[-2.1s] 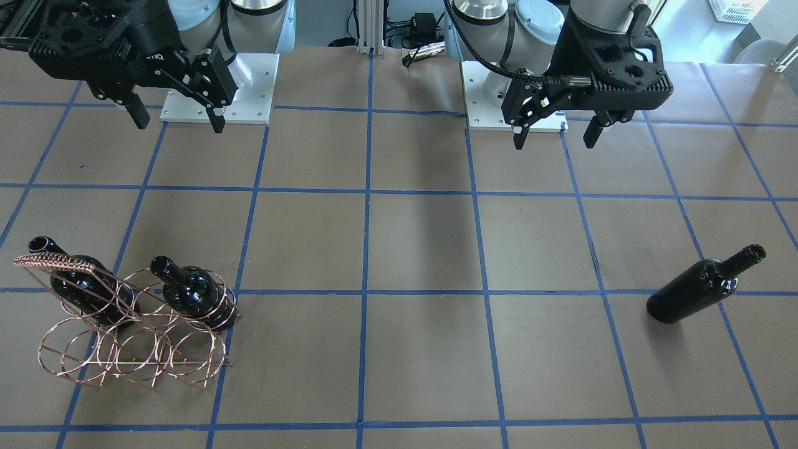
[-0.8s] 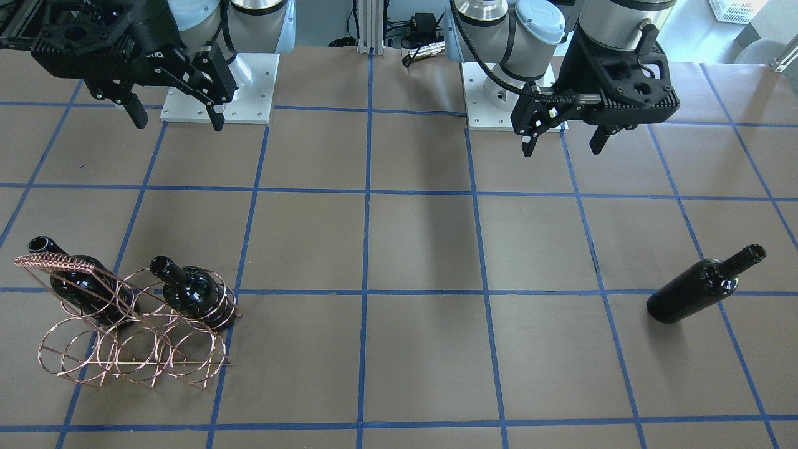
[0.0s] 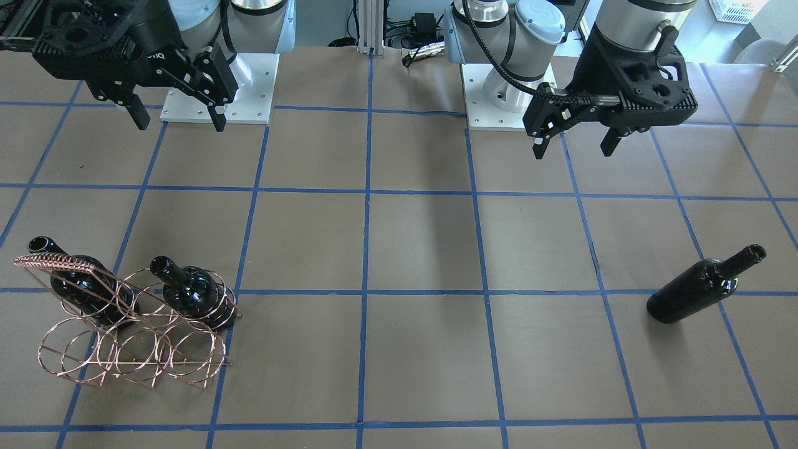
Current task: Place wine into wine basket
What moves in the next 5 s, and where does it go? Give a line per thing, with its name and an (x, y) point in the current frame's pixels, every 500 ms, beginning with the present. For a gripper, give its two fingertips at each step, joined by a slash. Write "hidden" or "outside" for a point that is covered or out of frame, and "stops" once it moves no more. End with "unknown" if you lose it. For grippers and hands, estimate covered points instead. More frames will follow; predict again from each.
robot's left gripper: (602, 152)/(540, 155) (604, 152)/(542, 155) (667, 161)/(606, 164) (765, 181)/(709, 187) (797, 225)/(740, 226) (781, 262)/(728, 259) (759, 271)/(714, 267) (751, 271)/(714, 268) (752, 270)/(718, 267) (741, 271)/(723, 270) (740, 267)/(721, 266)

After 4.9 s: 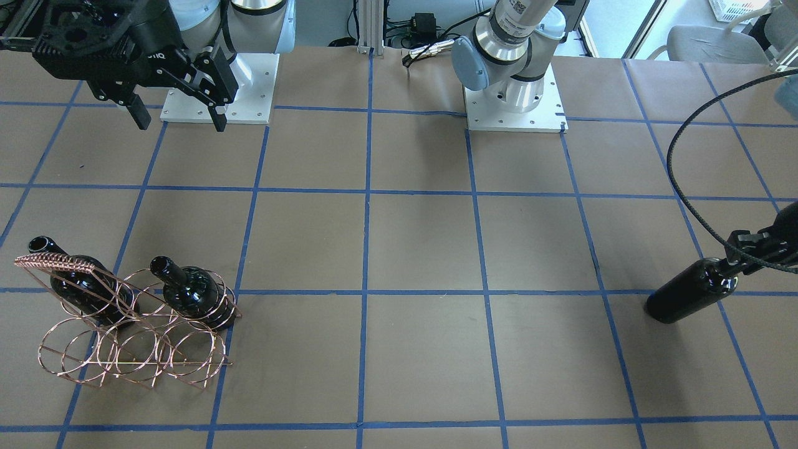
dark wine bottle: (700, 287) (637, 279) (571, 267) (503, 244) (460, 219) (445, 208) (440, 204) (435, 201) (432, 198) stops
robot's left gripper: (741, 269)/(723, 267) (704, 254)/(684, 254) (599, 234)/(579, 236) (511, 207)/(492, 207) (478, 192)/(460, 191) (463, 186)/(445, 184) (459, 185)/(442, 183) (454, 182)/(437, 180) (451, 180)/(434, 177) (461, 179)/(422, 174) (519, 170)/(461, 166)

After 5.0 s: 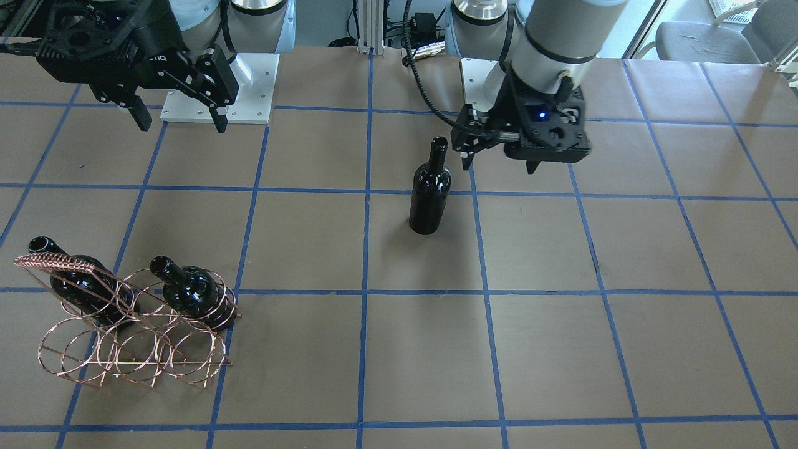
dark wine bottle: (429, 195) (429, 195) (429, 195) (429, 195) (429, 195) (429, 195) (429, 195) (429, 195) (428, 195) (428, 196) (353, 196)
robot's left gripper: (531, 169)/(473, 166) (624, 165)/(561, 165) (648, 158)/(585, 160) (651, 154)/(589, 157) (652, 153)/(590, 156) (647, 153)/(585, 155) stops
robot's right gripper: (221, 129)/(150, 126) (220, 137)/(149, 136) (269, 155)/(200, 156) (398, 156)/(334, 155) (462, 154)/(406, 149) (458, 166)/(408, 160) (461, 166)/(414, 161) (457, 167)/(416, 163) (447, 168)/(428, 166) (445, 167)/(428, 165) (392, 169)/(373, 168)

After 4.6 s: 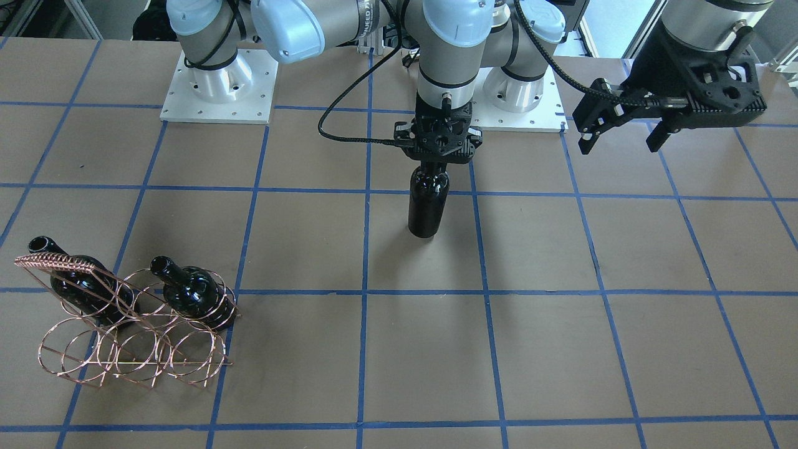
dark wine bottle: (428, 196) (327, 196) (226, 199) (139, 215) (114, 255) (122, 265) (130, 276) (136, 282) stops
robot's left gripper: (647, 148)/(585, 150) (646, 147)/(584, 150) (645, 148)/(583, 150) (640, 146)/(577, 148) (619, 140)/(557, 143) (608, 137)/(546, 140) (609, 134)/(546, 137) (610, 131)/(547, 135) stops
robot's right gripper: (440, 168)/(423, 166) (362, 168)/(343, 167) (213, 165)/(191, 166) (118, 179)/(92, 179) (91, 227)/(64, 227) (92, 240)/(66, 240) (104, 252)/(79, 253) (118, 271)/(94, 272) (118, 248)/(67, 249) (128, 145)/(50, 144) (177, 127)/(104, 122)

